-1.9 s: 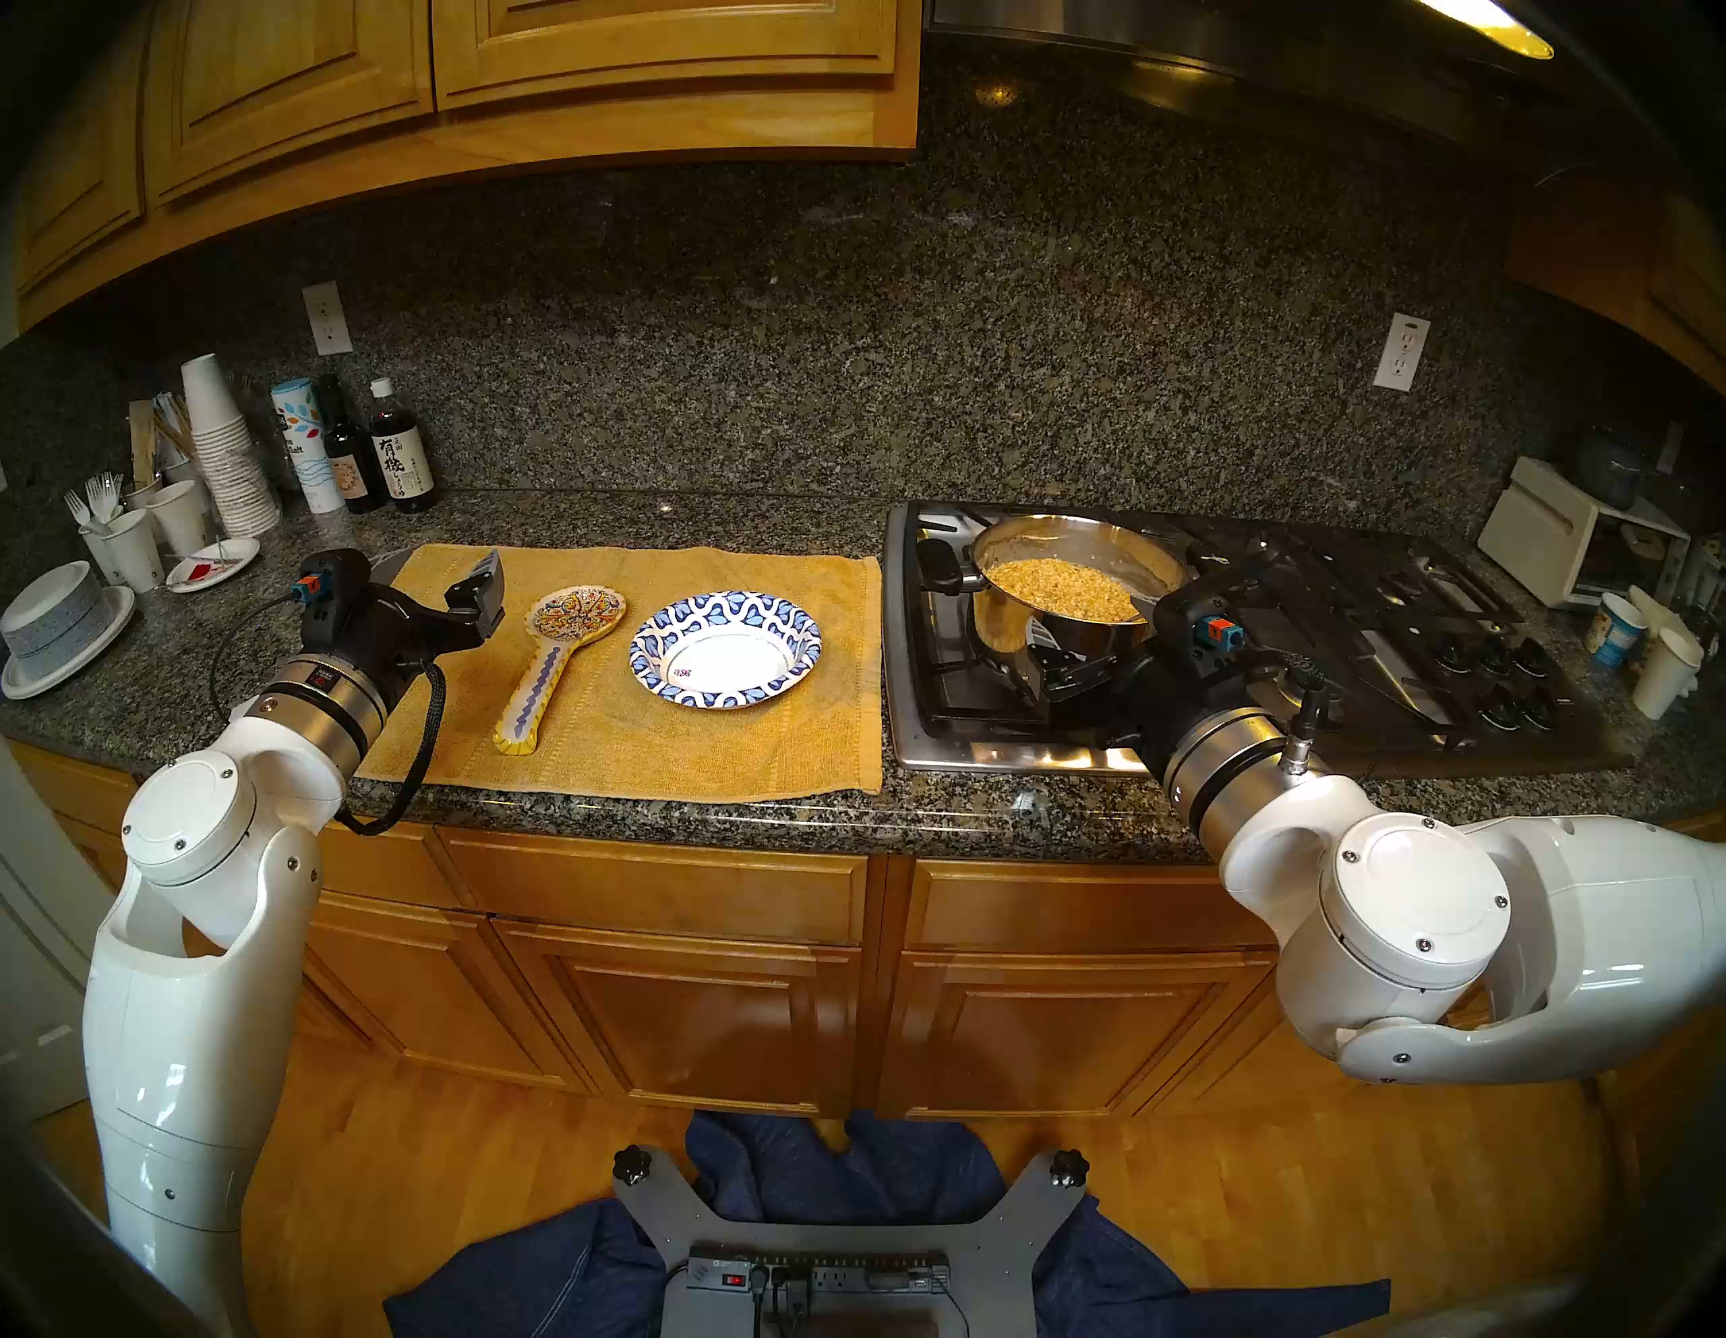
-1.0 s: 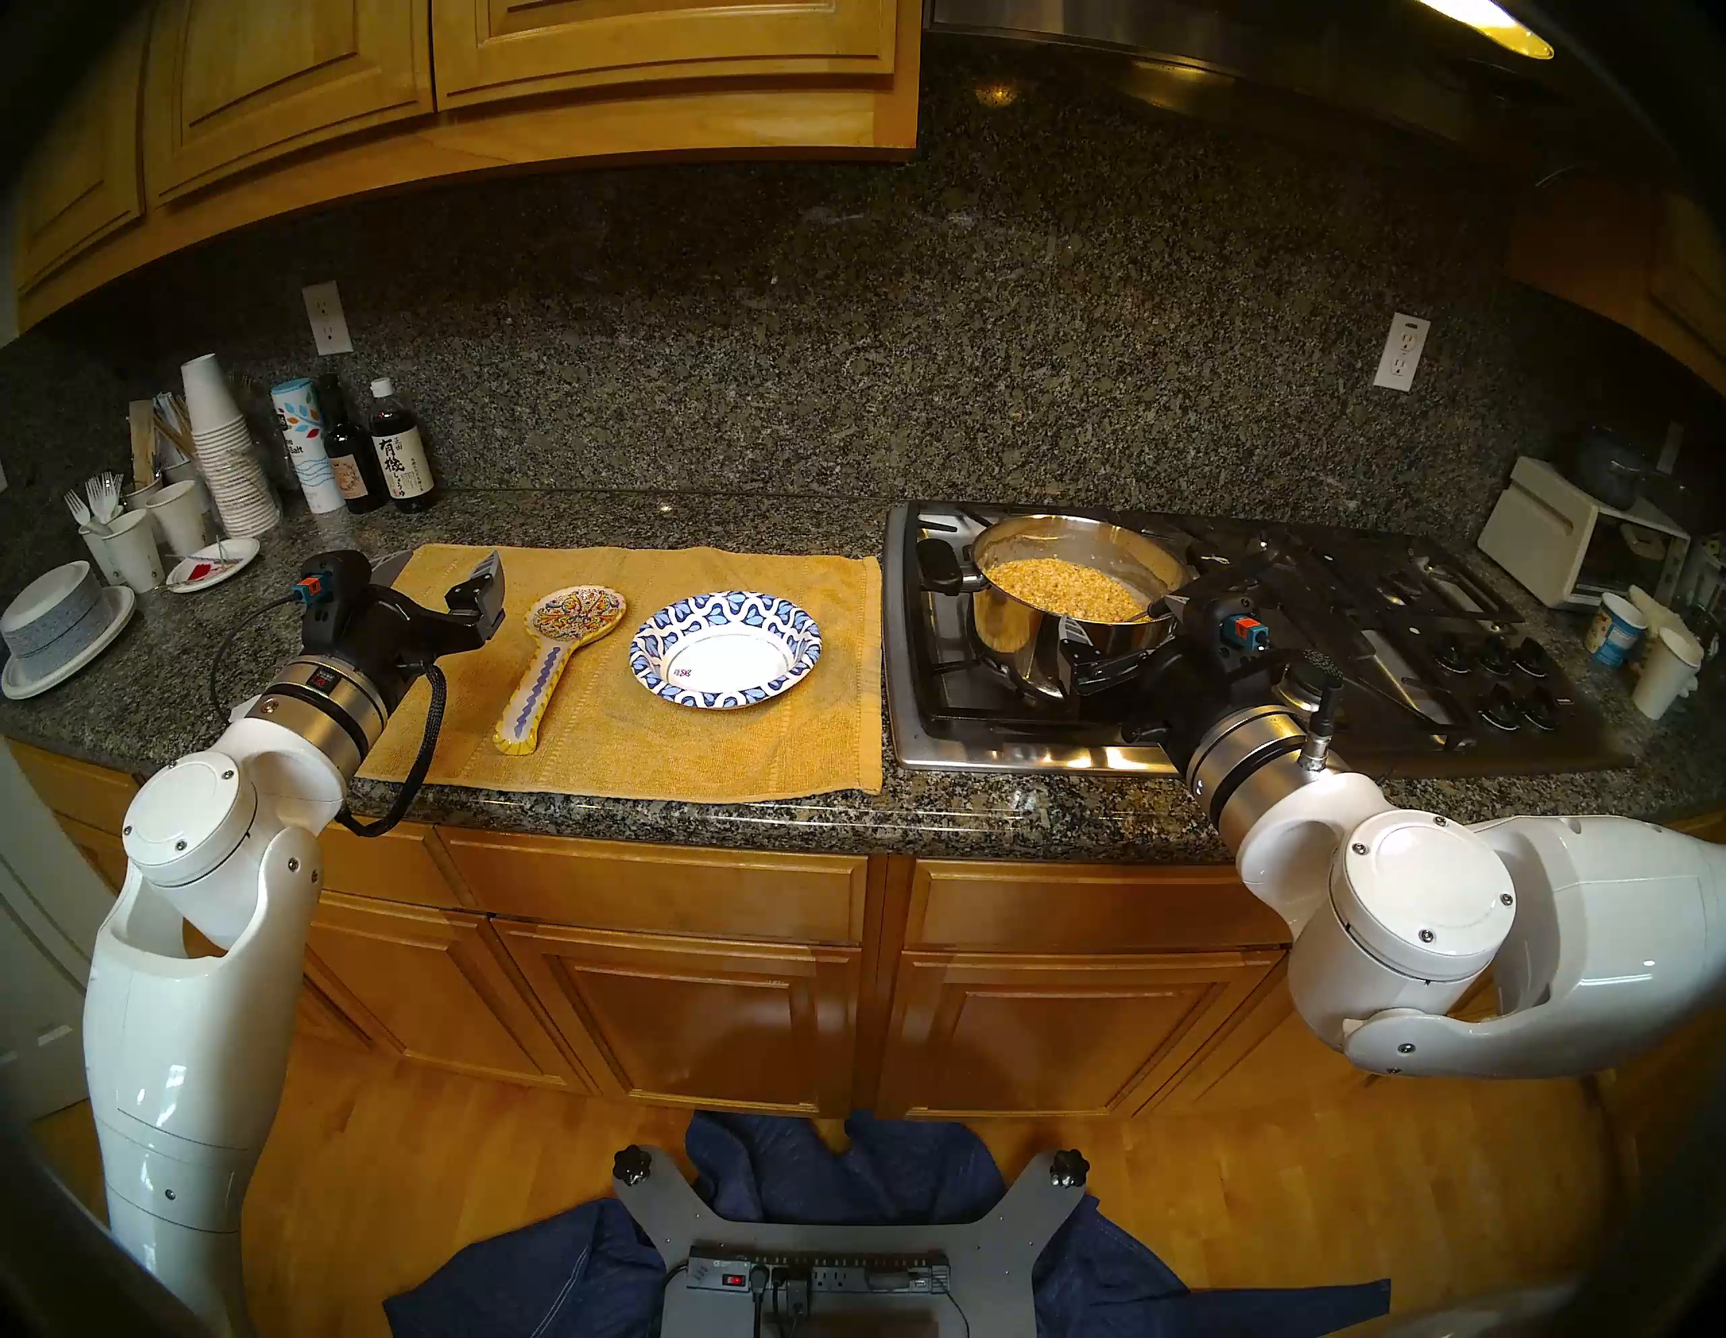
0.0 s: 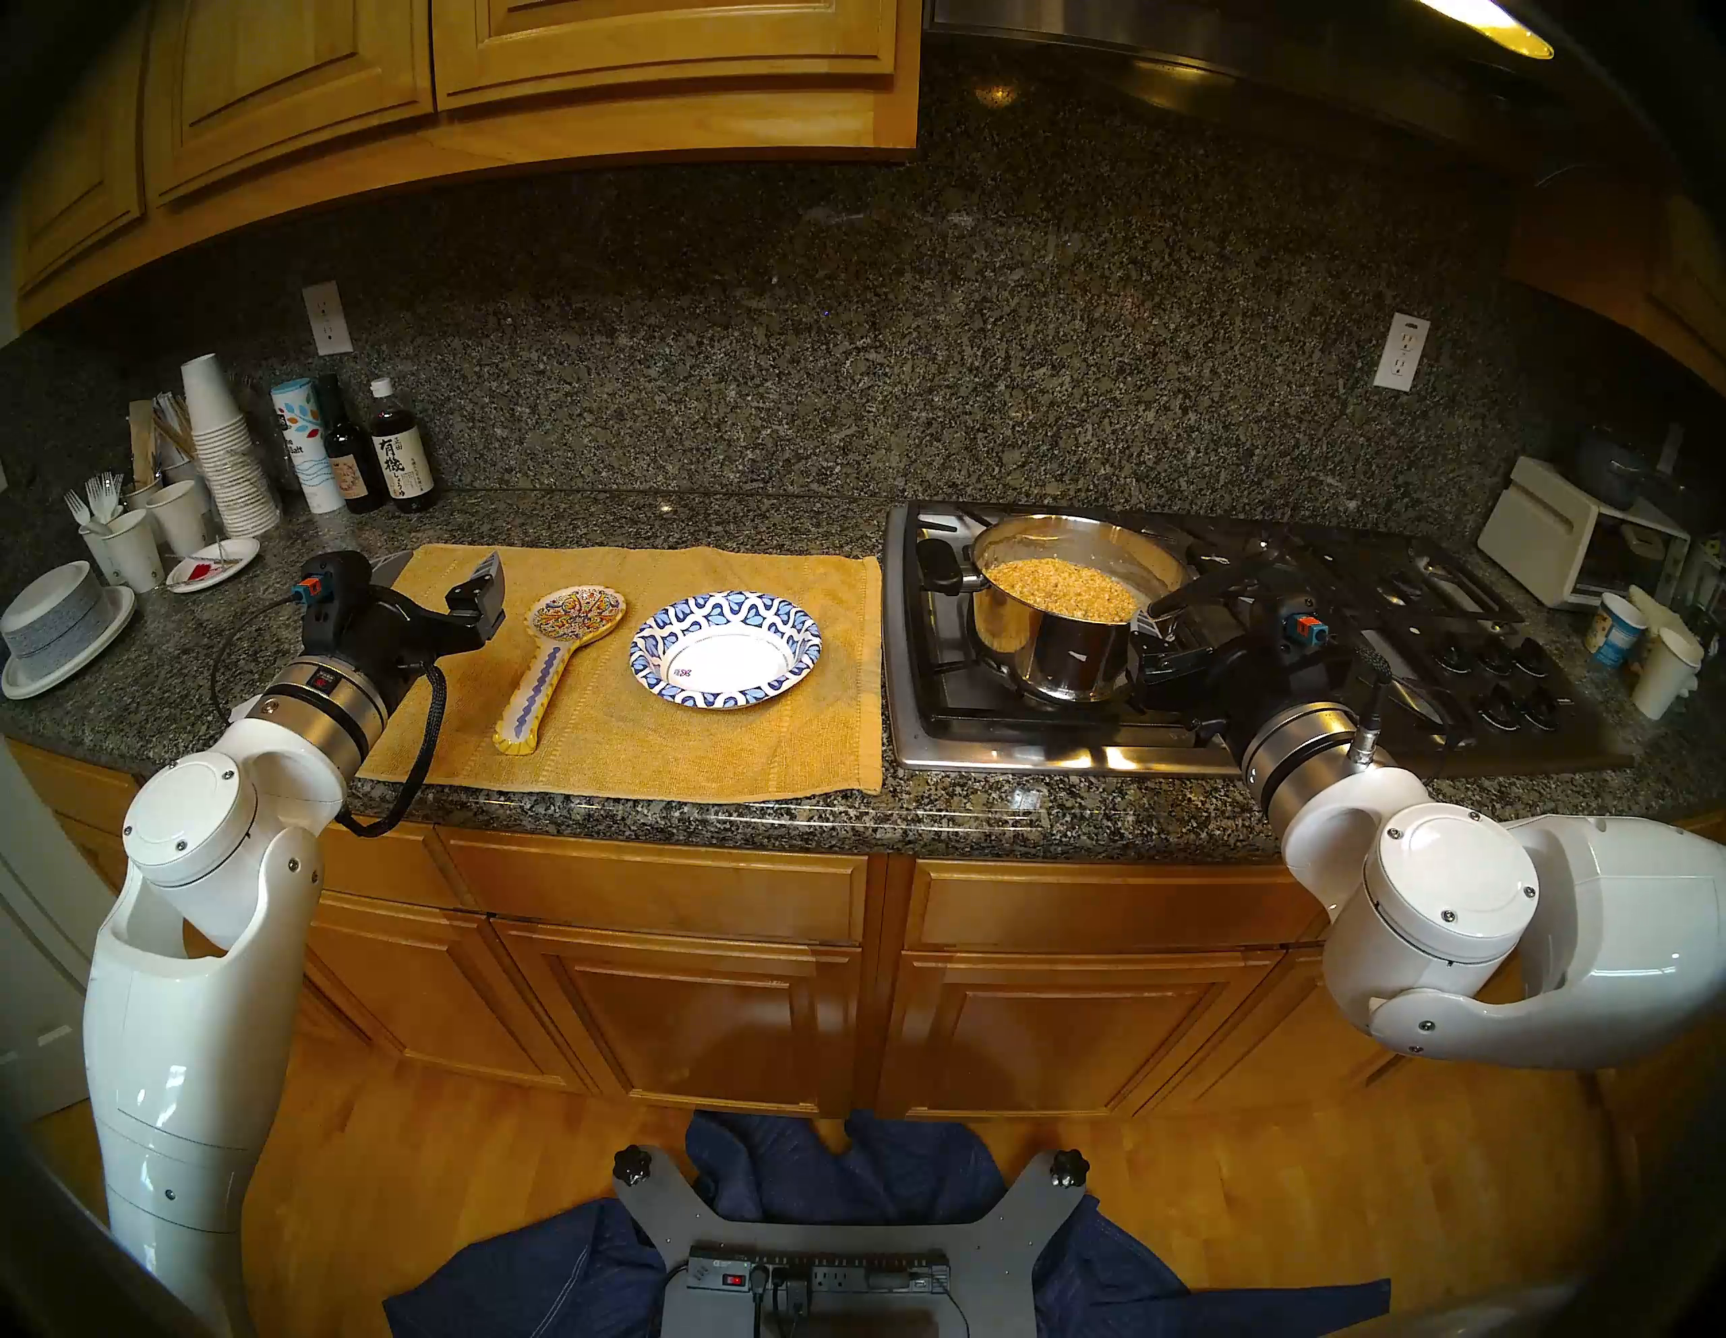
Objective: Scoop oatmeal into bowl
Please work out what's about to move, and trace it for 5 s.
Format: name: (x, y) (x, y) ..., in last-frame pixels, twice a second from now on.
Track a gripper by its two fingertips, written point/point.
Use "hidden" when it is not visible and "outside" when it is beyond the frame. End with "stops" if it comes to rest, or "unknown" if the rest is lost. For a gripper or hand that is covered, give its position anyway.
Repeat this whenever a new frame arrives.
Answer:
robot's right gripper: (1260, 629)/(1160, 638) (1264, 605)/(1165, 613) (1255, 598)/(1157, 606) (1241, 601)/(1148, 610) (1199, 601)/(1164, 605) (1182, 603)/(1169, 604) (1172, 598)/(1162, 599) (1175, 593)/(1166, 594) (1174, 589)/(1166, 589) (1174, 578)/(1167, 578) (1179, 569)/(1172, 569)

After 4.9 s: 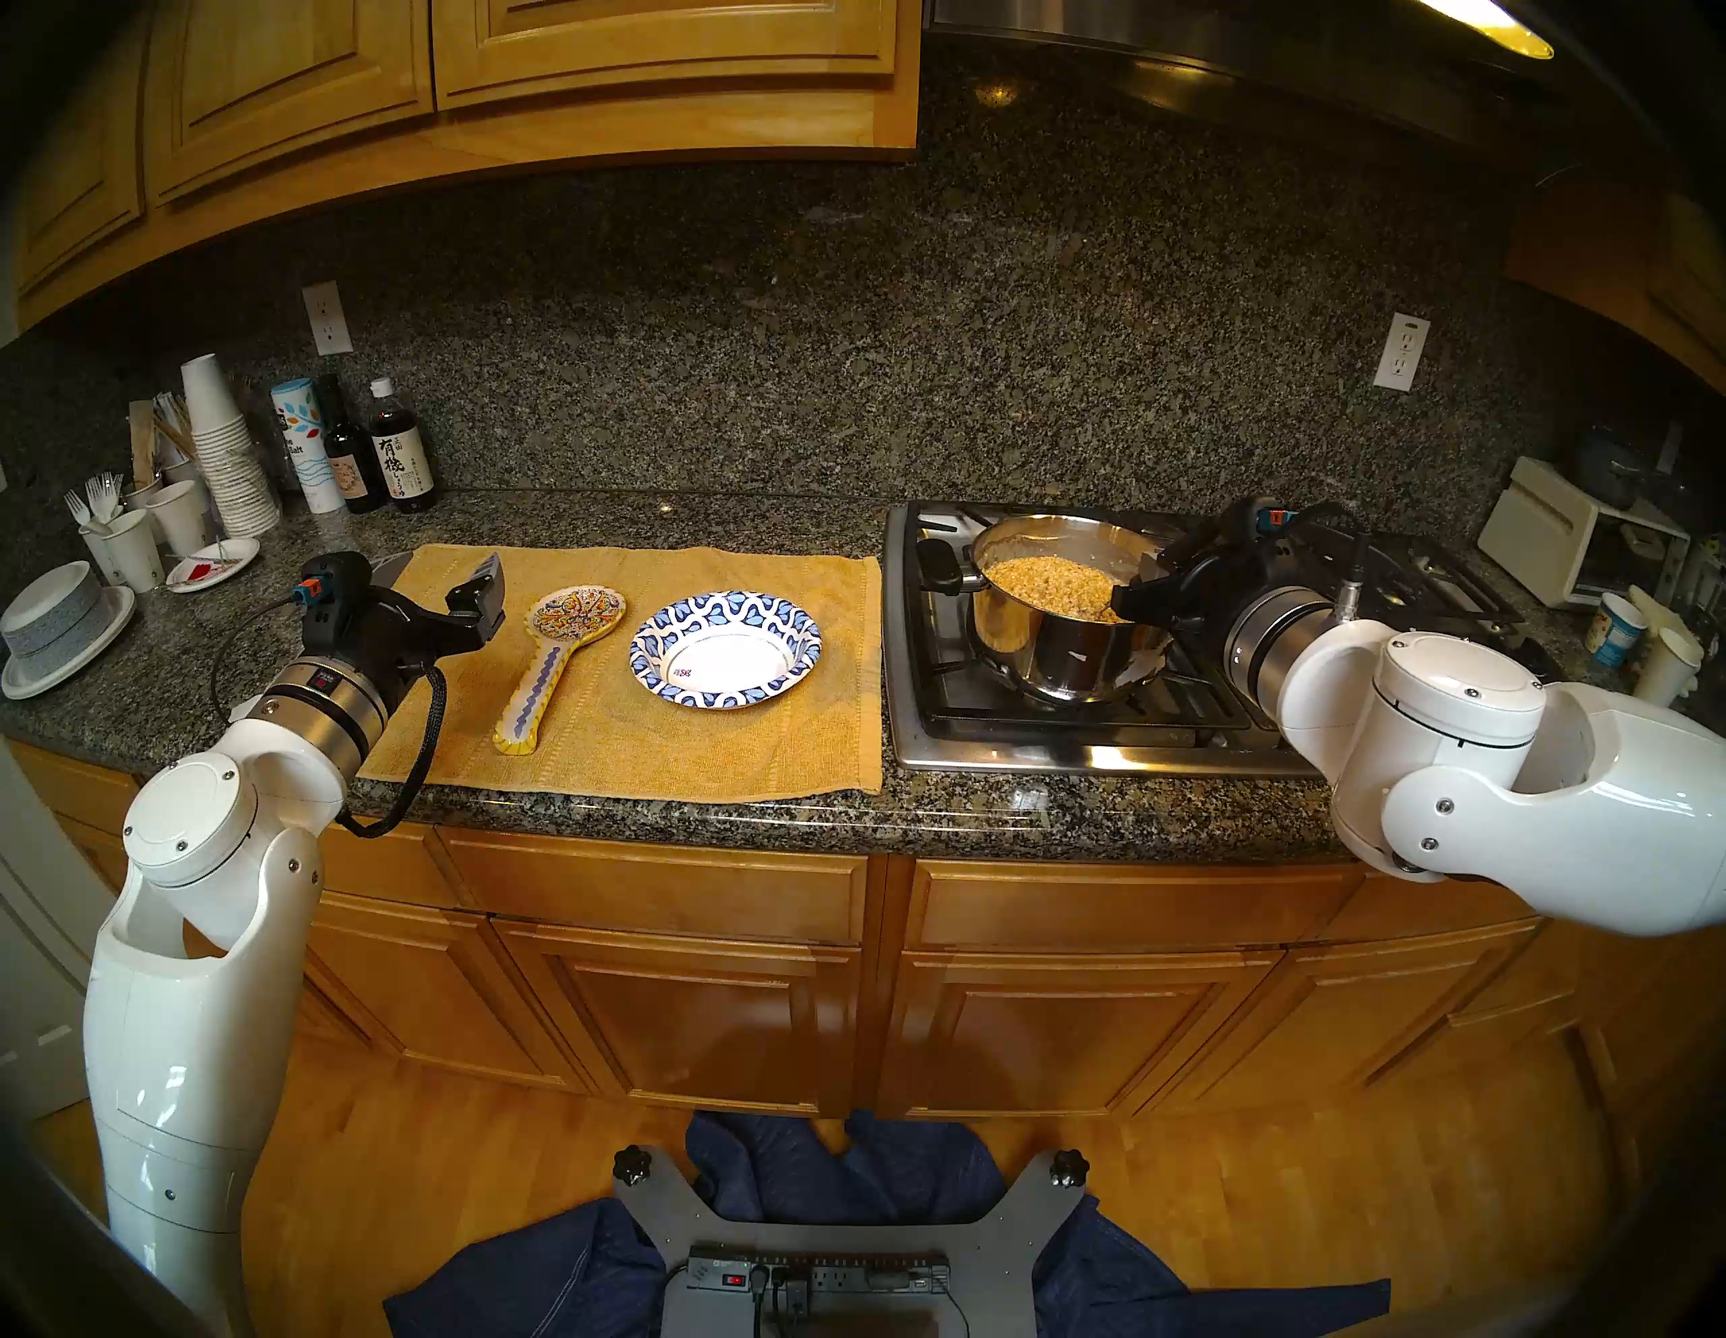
robot's right gripper: (1178, 571)/(1170, 571) (1177, 560)/(1170, 560) (1165, 546)/(1158, 546) (1179, 549)/(1172, 548) (1193, 558)/(1188, 556) (1208, 562)/(1203, 559) (1204, 556)/(1199, 553) (1187, 540)/(1183, 538) (1189, 532)/(1185, 530) (1191, 527)/(1187, 525) (1196, 506)/(1193, 504)

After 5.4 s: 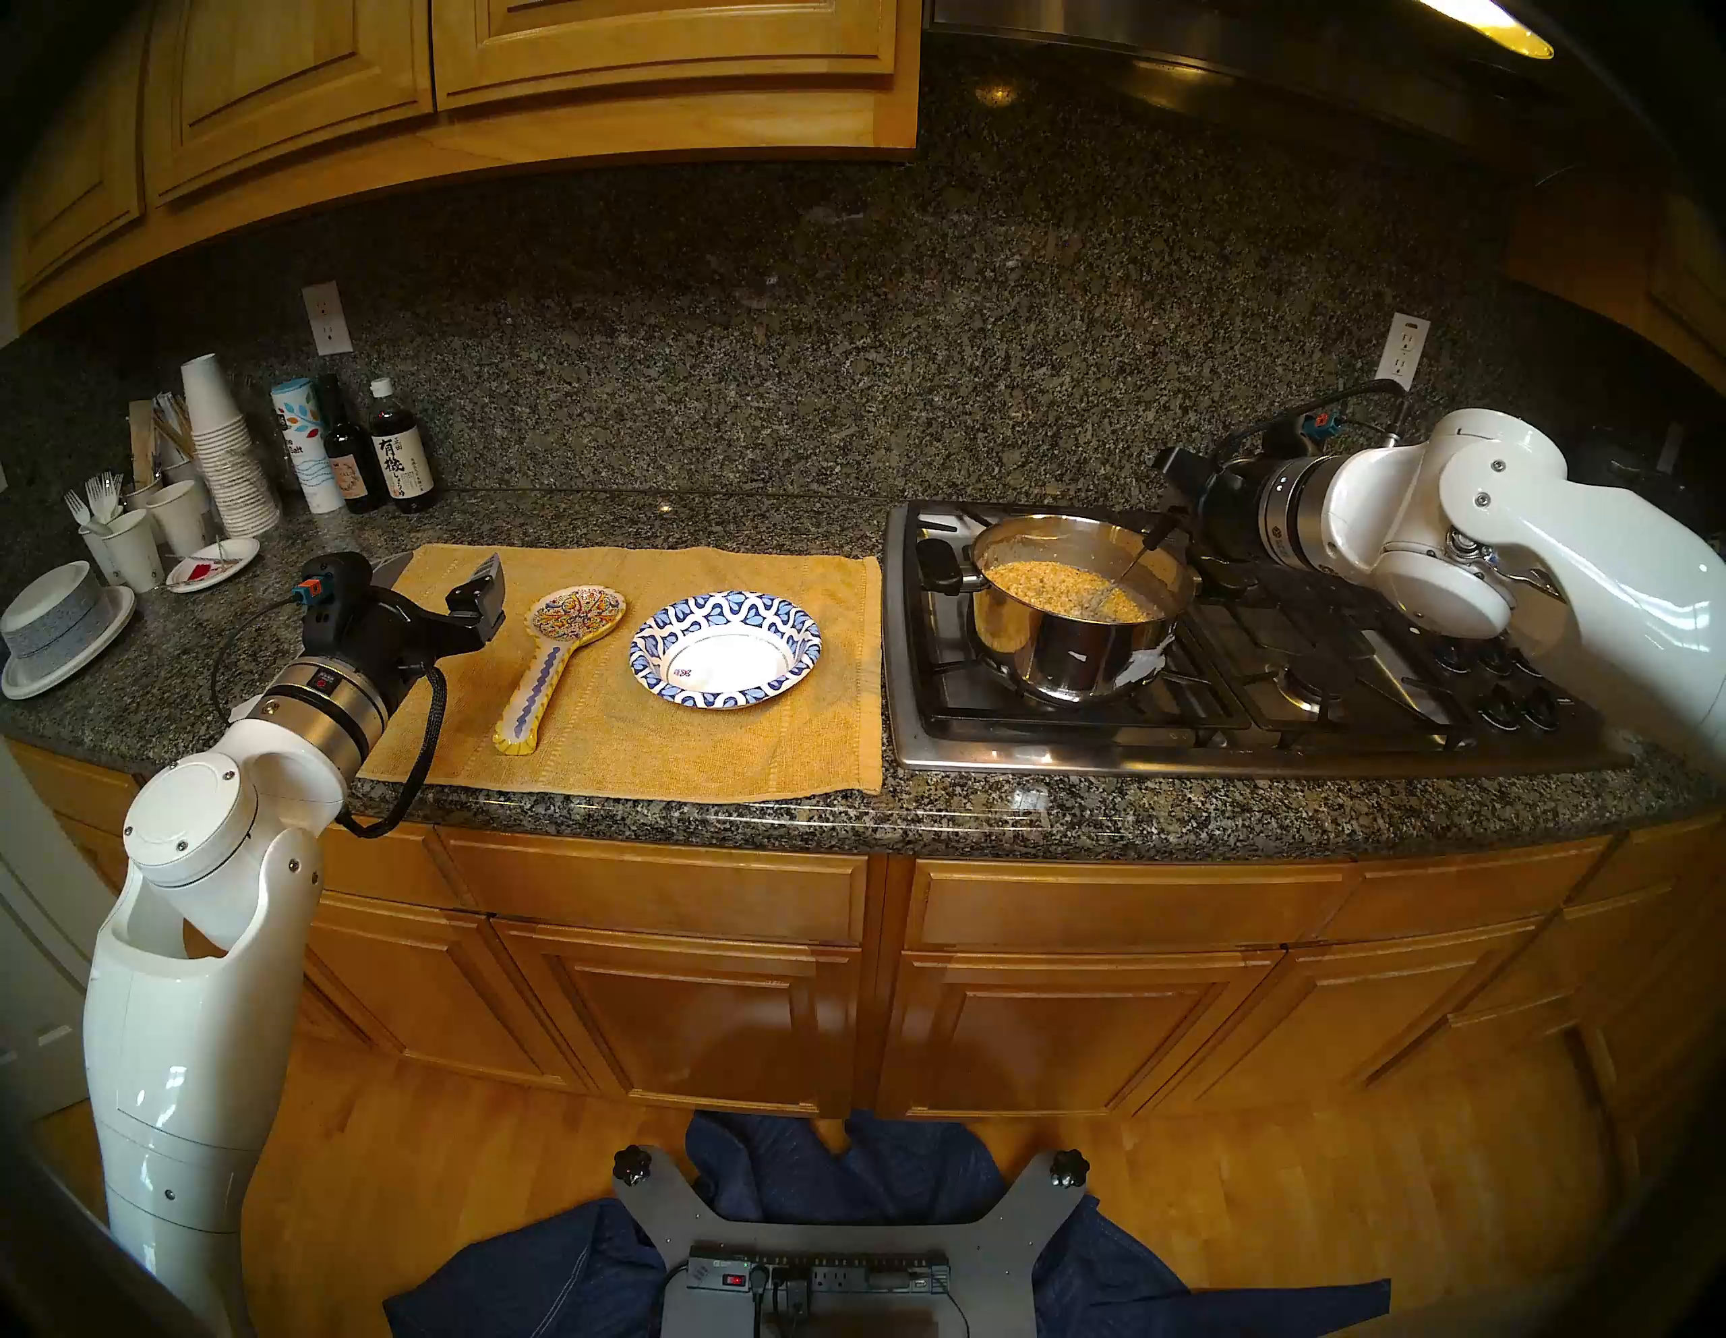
metal serving spoon with black handle: (1127, 564) (1129, 564) (1129, 558) (1127, 550) (1125, 544) (1126, 538) (1136, 537) (1145, 533) (1148, 527) (1151, 520) (1153, 512)
robot's right gripper: (1192, 506)/(1189, 504) (1195, 511)/(1192, 508) (1198, 502)/(1195, 500) (1192, 488)/(1189, 485) (1189, 473)/(1186, 470) (1191, 461)/(1188, 459) (1211, 467)/(1208, 464) (1230, 468)/(1228, 466) (1232, 466)/(1230, 463) (1235, 466)/(1232, 464) (1248, 448)/(1246, 445)

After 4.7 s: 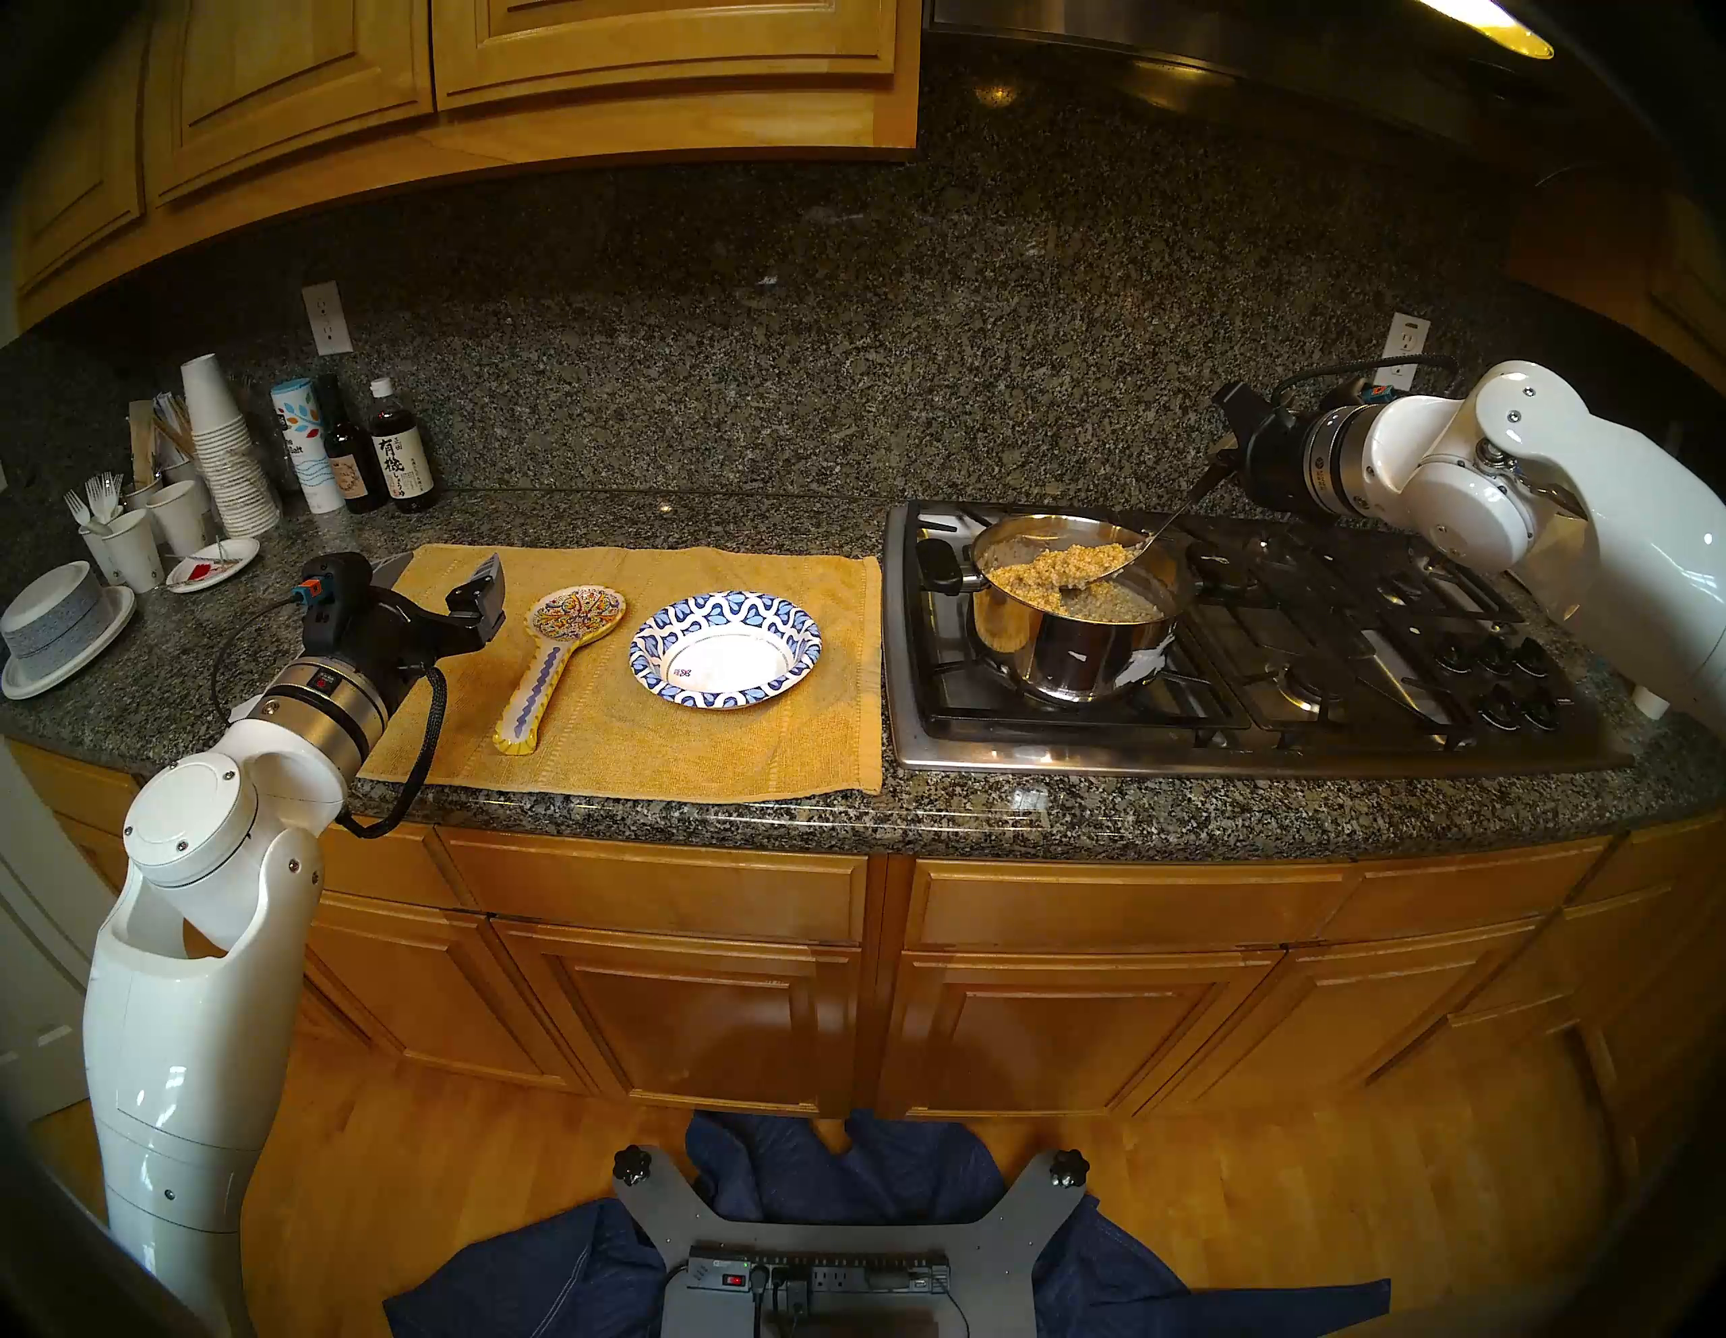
metal serving spoon with black handle: (1152, 518) (1153, 508) (1154, 500) (1154, 496) (1154, 494) stops
robot's left gripper: (385, 575)/(473, 578) (385, 575)/(473, 578) (385, 575)/(473, 578) (385, 575)/(473, 578) (385, 575)/(473, 578) (385, 575)/(473, 578) (385, 575)/(473, 578) (385, 575)/(473, 578) (385, 575)/(473, 578) (403, 558)/(484, 555) (452, 592)/(524, 575)
robot's right gripper: (1240, 459)/(1238, 456) (1250, 444)/(1248, 442) (1253, 439)/(1251, 437) (1249, 433)/(1247, 431) (1249, 434)/(1247, 431) (1256, 433)/(1254, 431) stops

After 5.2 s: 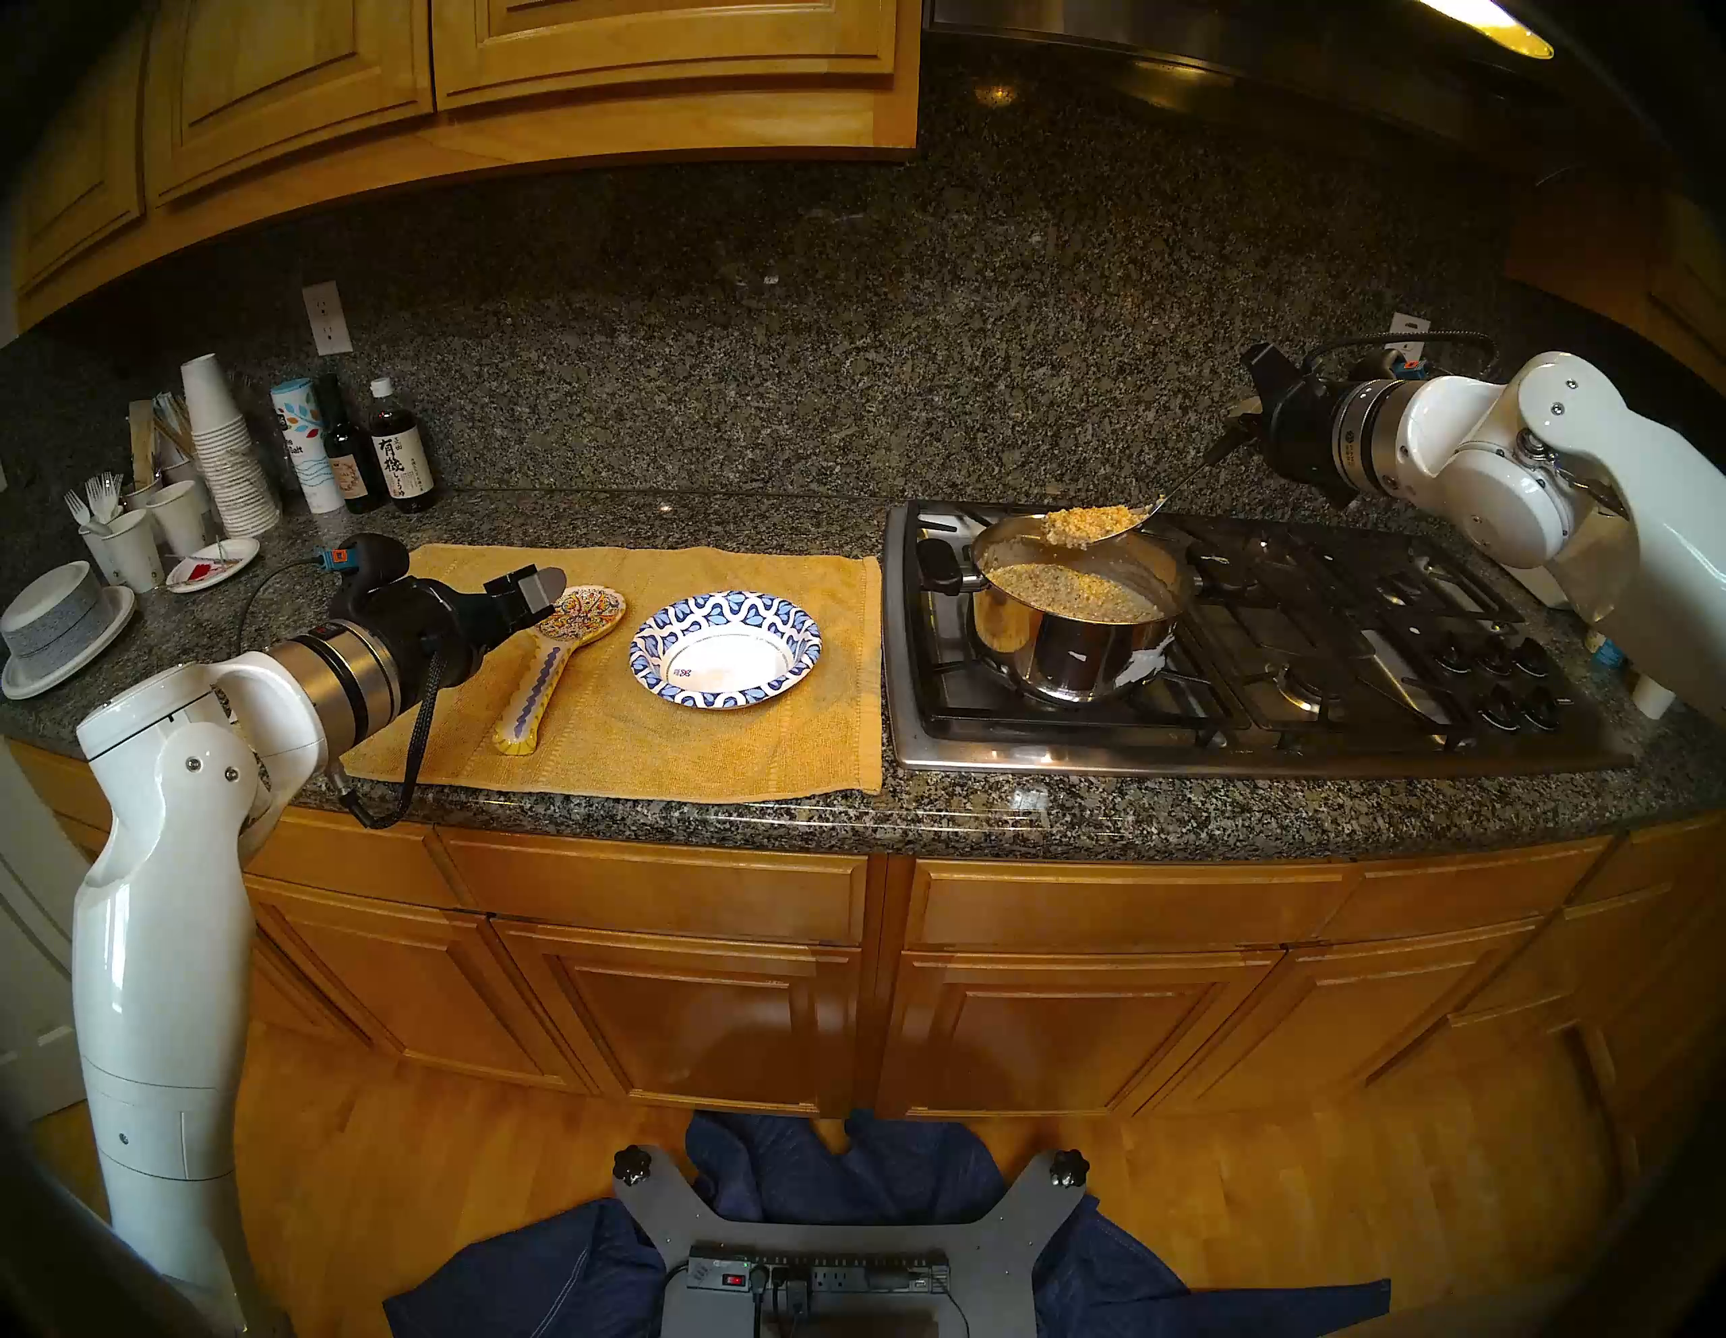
robot's left gripper: (462, 607)/(530, 584) (468, 626)/(529, 592) (504, 625)/(566, 592) (543, 639)/(606, 608) (557, 654)/(622, 626) (551, 657)/(616, 631) (571, 658)/(636, 635) (593, 661)/(659, 639) (602, 665)/(668, 645) stops

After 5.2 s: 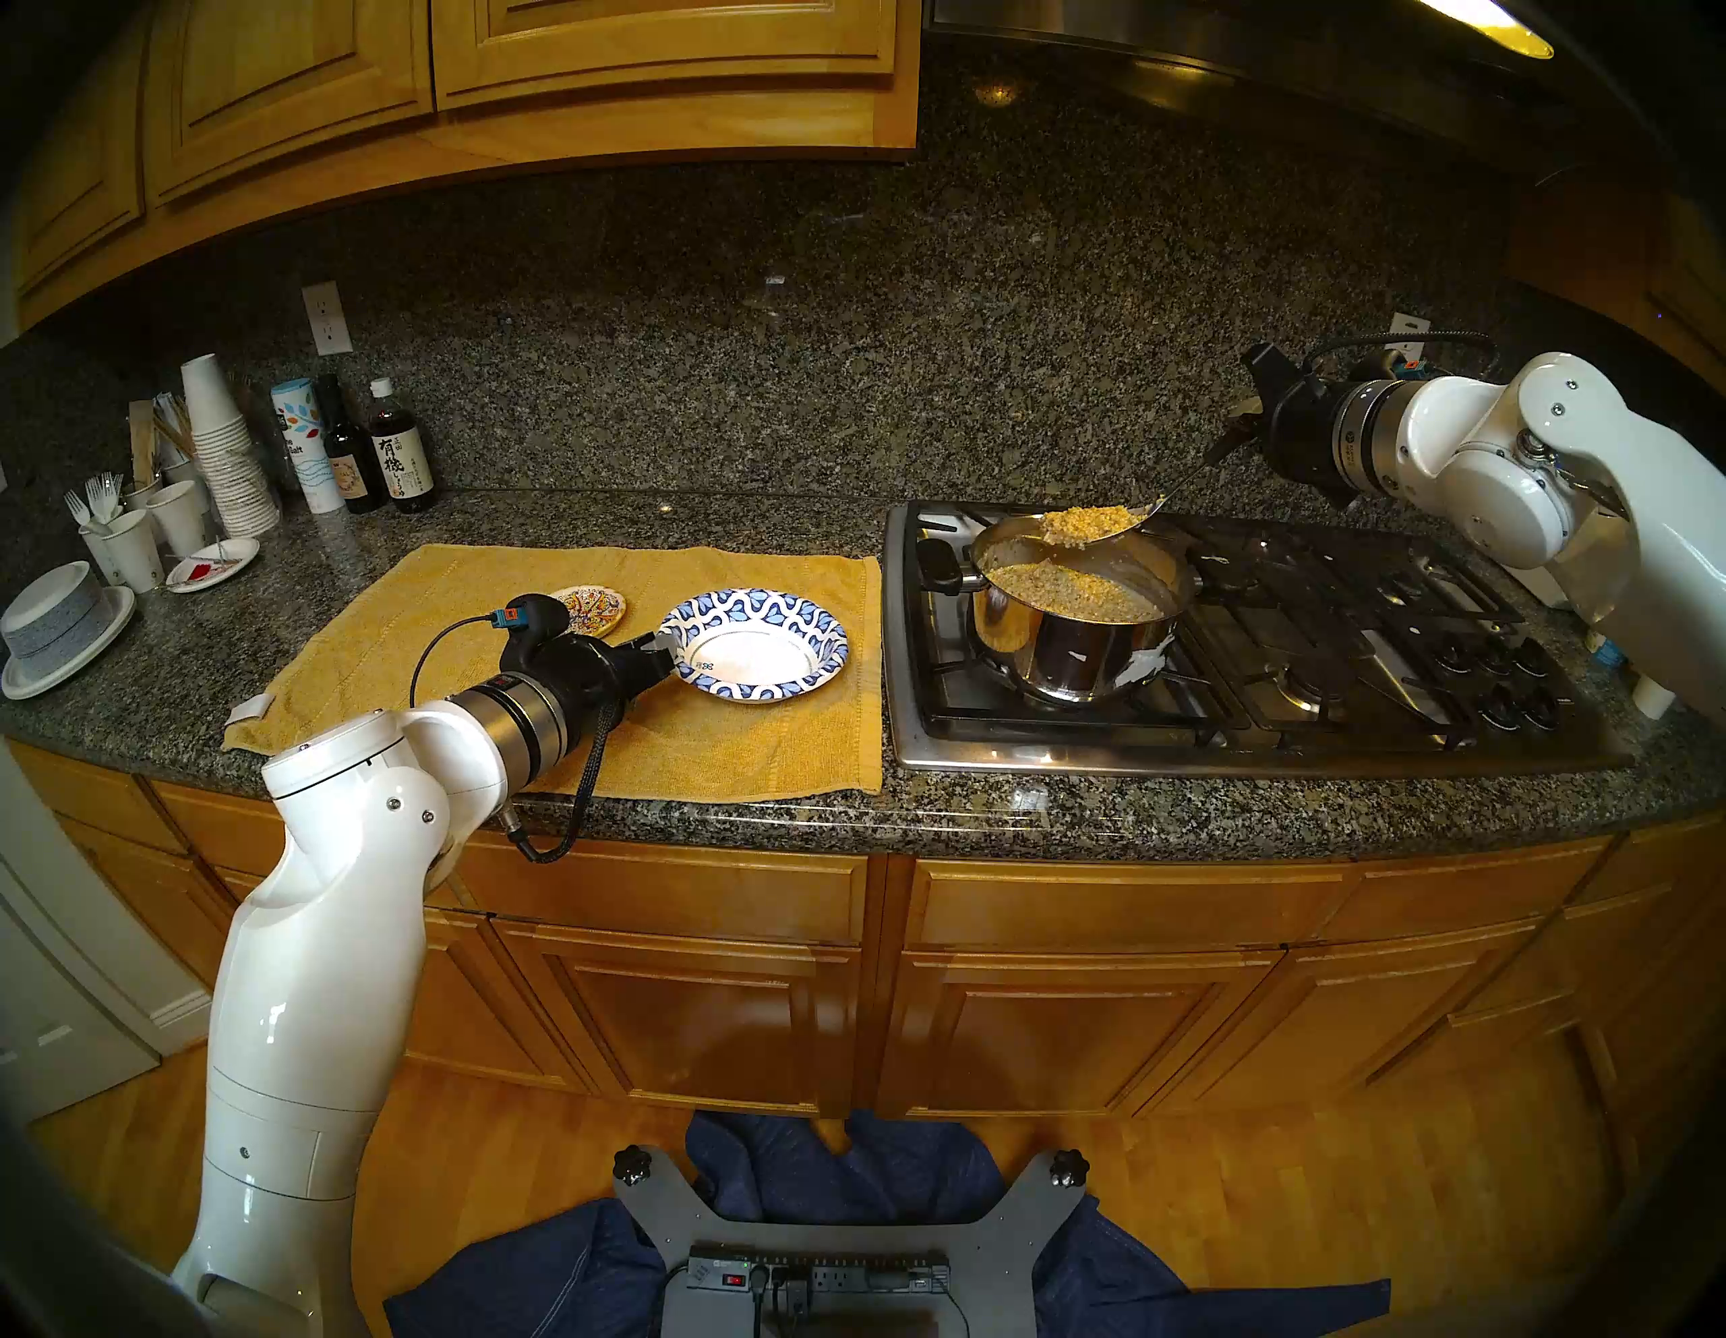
robot's left gripper: (610, 659)/(665, 643) (627, 659)/(644, 653) (628, 655)/(631, 654) (620, 649)/(624, 649) (626, 680)/(676, 665) (639, 683)/(690, 668) (634, 682)/(679, 669) (637, 685)/(681, 673) (645, 688)/(693, 675) (654, 682)/(678, 676) (659, 664)/(663, 663)

